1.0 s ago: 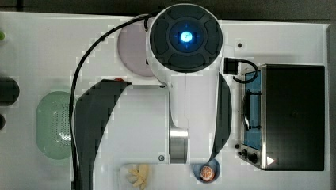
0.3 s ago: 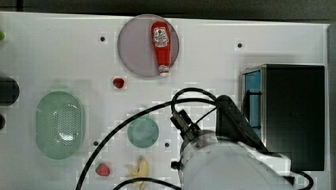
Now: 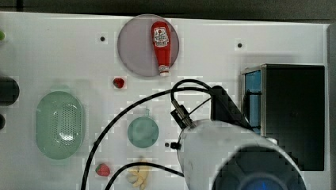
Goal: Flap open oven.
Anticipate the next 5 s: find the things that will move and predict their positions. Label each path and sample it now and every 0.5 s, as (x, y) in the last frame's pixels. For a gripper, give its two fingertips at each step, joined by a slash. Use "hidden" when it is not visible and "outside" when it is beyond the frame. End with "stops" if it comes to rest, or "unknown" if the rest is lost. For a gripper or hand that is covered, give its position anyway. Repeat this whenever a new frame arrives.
blue oven door with black handle: (253, 109) (253, 109) (253, 109) (253, 109) (253, 109) (253, 109) (253, 109) (248, 109) (239, 109) (229, 109) (223, 108)
gripper: (196, 139)/(187, 126) (200, 135)/(193, 125) (232, 124)/(223, 117) (262, 117)/(253, 114) (265, 120)/(256, 118) (266, 116)/(257, 115) (262, 114)/(254, 113) (252, 112)/(244, 112) (232, 107)/(225, 108) (215, 109)/(208, 110) (204, 117)/(199, 117)

